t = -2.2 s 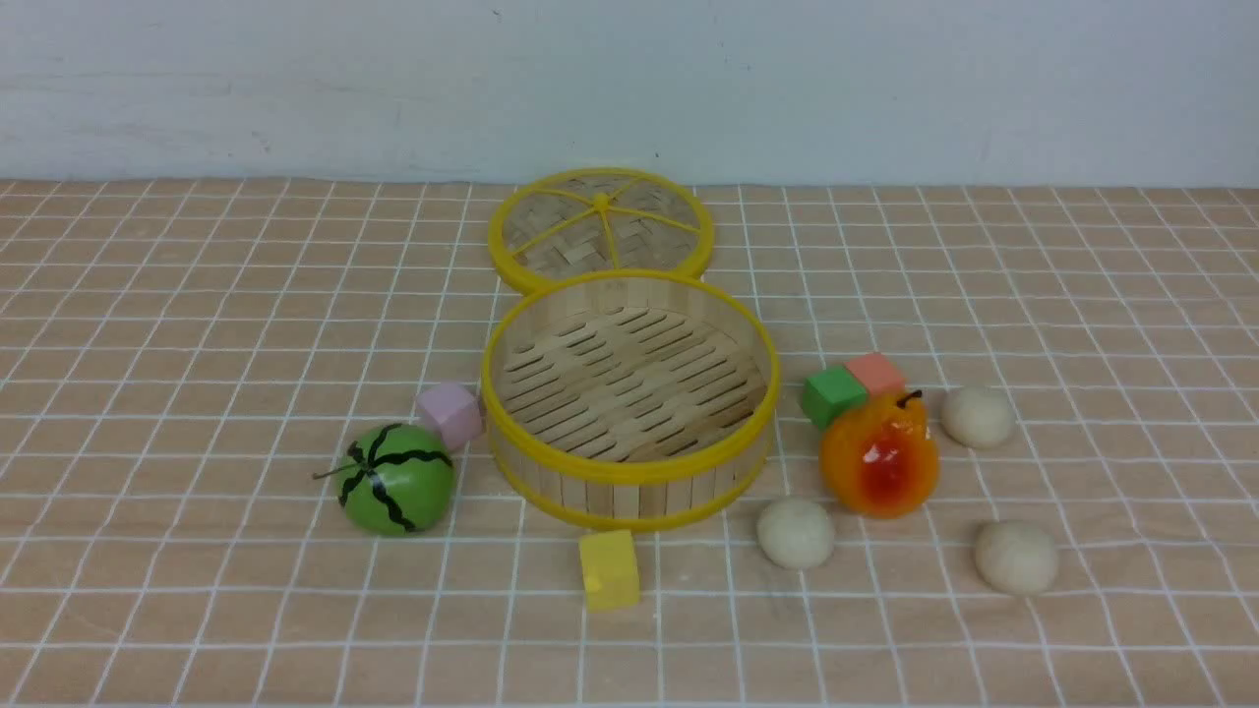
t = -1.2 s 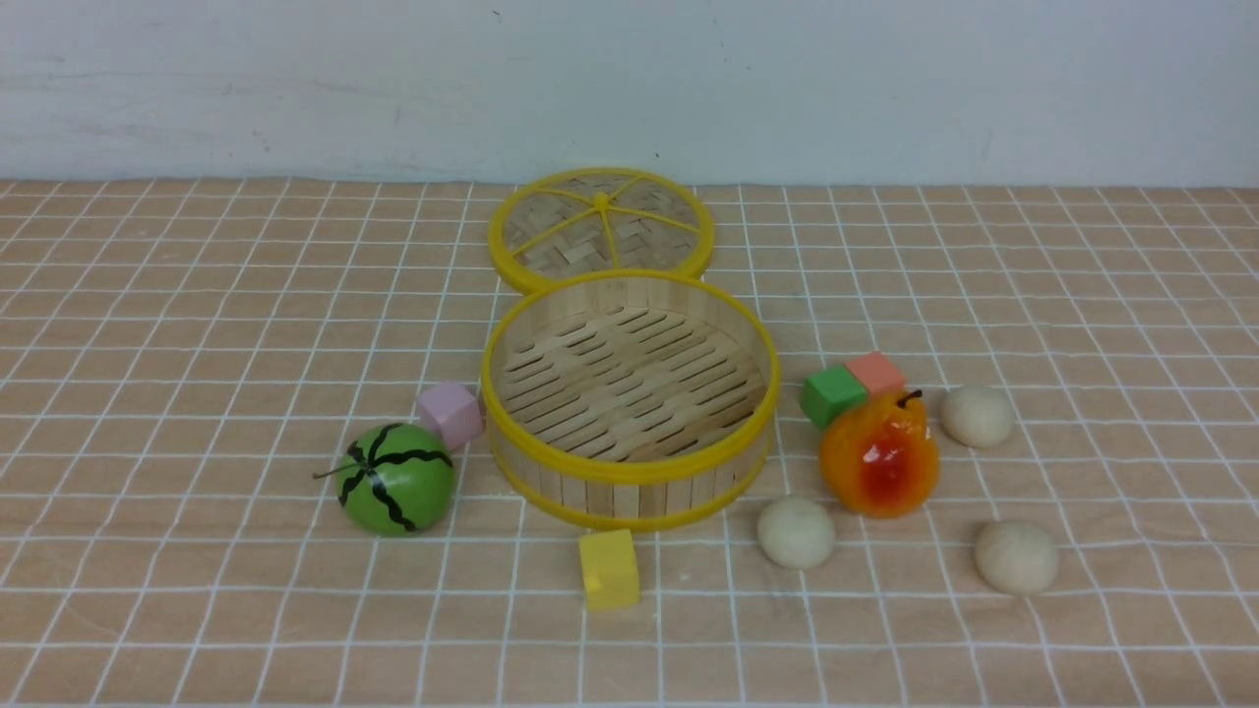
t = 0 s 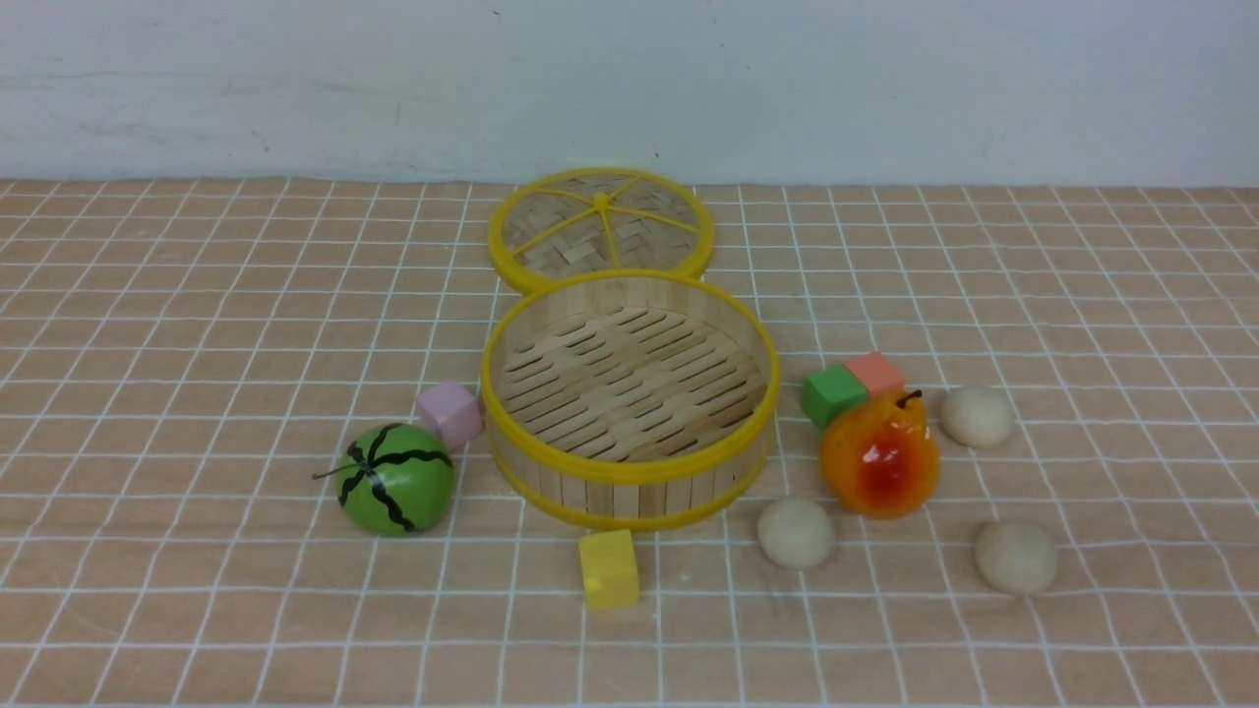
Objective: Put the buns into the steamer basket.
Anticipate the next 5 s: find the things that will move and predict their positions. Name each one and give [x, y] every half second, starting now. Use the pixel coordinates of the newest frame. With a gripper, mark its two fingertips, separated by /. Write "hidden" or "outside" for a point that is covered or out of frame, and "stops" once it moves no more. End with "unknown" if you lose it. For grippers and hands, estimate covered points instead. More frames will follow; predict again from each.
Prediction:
white bun: [1017, 557] [1017, 557] [1017, 557] [1017, 557] [1017, 557] [1009, 346] [643, 340] [606, 386] [601, 404] stops
robot's right gripper: outside [1226, 416]/outside [1057, 433]/[1099, 434] [1005, 520]/[1044, 521] [1012, 535]/[1018, 535] [1009, 316]/[1013, 316] [653, 307]/[656, 306] [603, 397]/[615, 395] [660, 345]/[715, 331] [781, 506]/[828, 498] [783, 527]/[807, 523]

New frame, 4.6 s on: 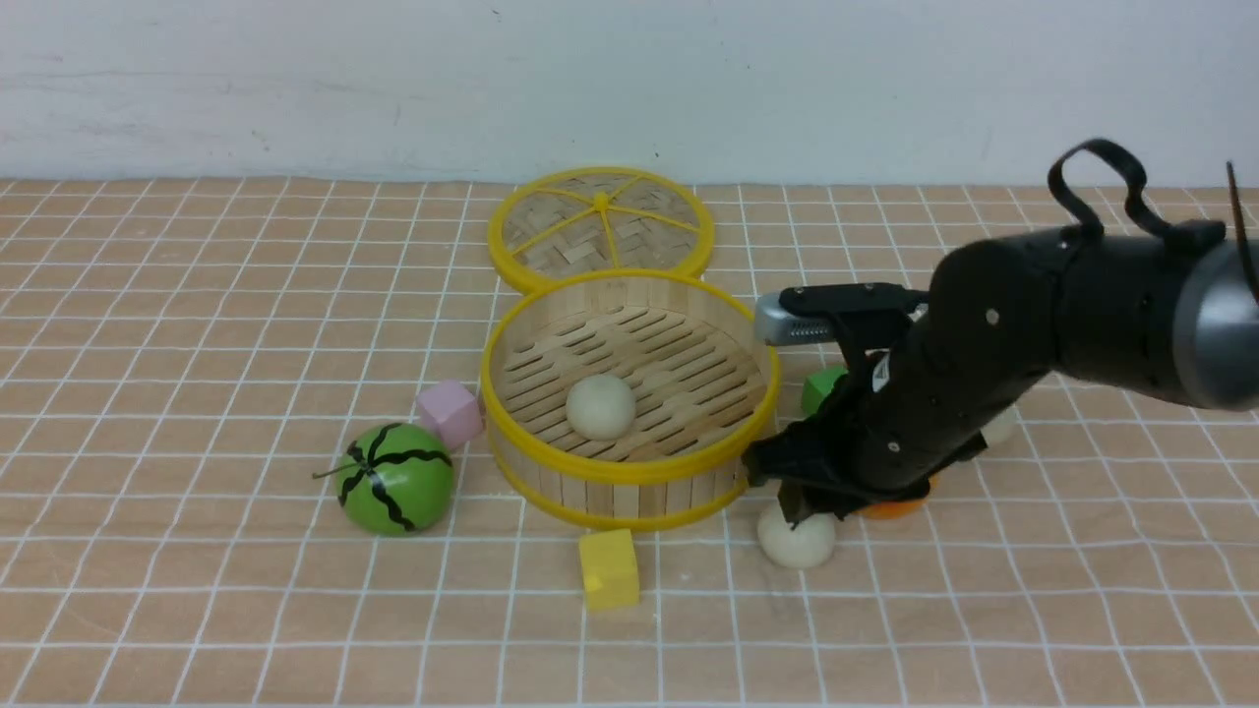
white bun: [795, 533] [795, 535] [777, 327] [682, 295] [650, 322] [642, 347] stops
white bun: [978, 415] [978, 415] [978, 415] [978, 415] [978, 415] [978, 415] [978, 415] [978, 415] [977, 416] [963, 387] [716, 328]
robot's right gripper: [781, 510]/[825, 502] [788, 525]/[801, 522] [791, 342]/[794, 342] [672, 242]/[674, 241] [650, 349]/[657, 347] [636, 319]/[687, 301] [904, 236]/[967, 226] [995, 355]/[1032, 353] [960, 410]/[992, 411] [977, 364]/[980, 364] [721, 310]/[724, 310]

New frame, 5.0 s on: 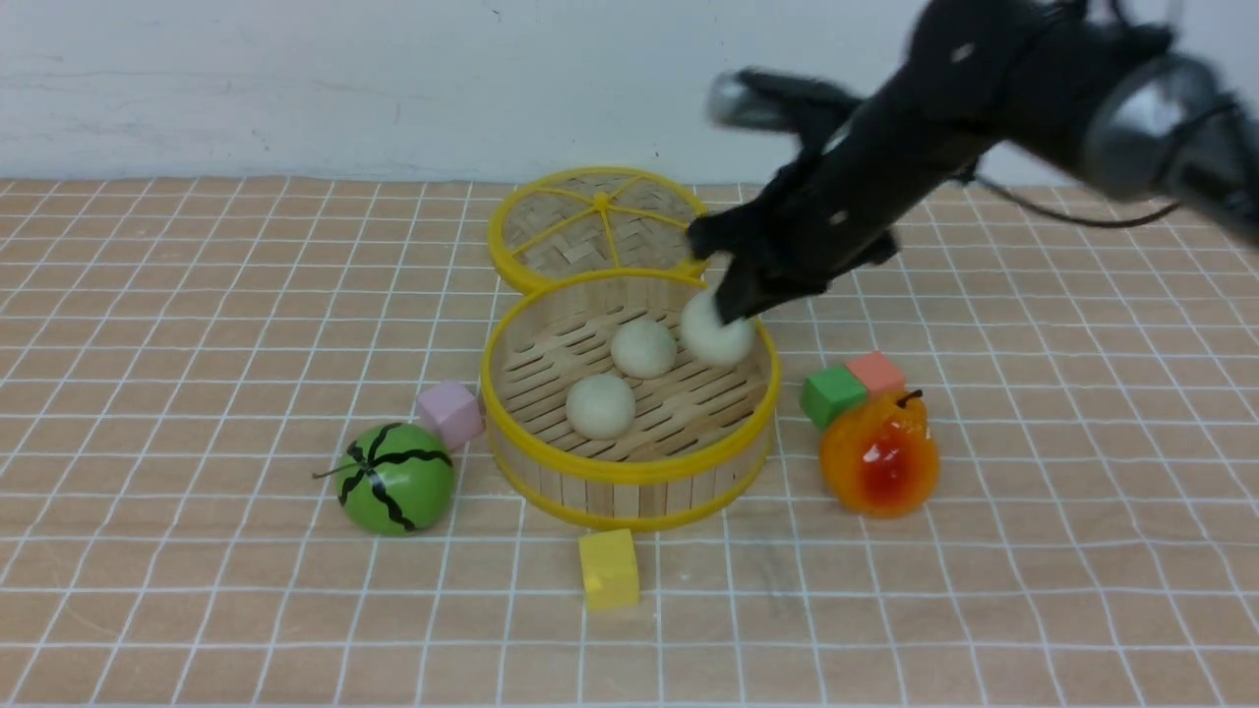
white bun: [716, 328] [694, 379] [682, 399] stops
robot's right gripper: [721, 310]/[724, 310] [683, 385]/[707, 380] [836, 196]/[900, 188] [1257, 234]/outside outside outside outside outside stops

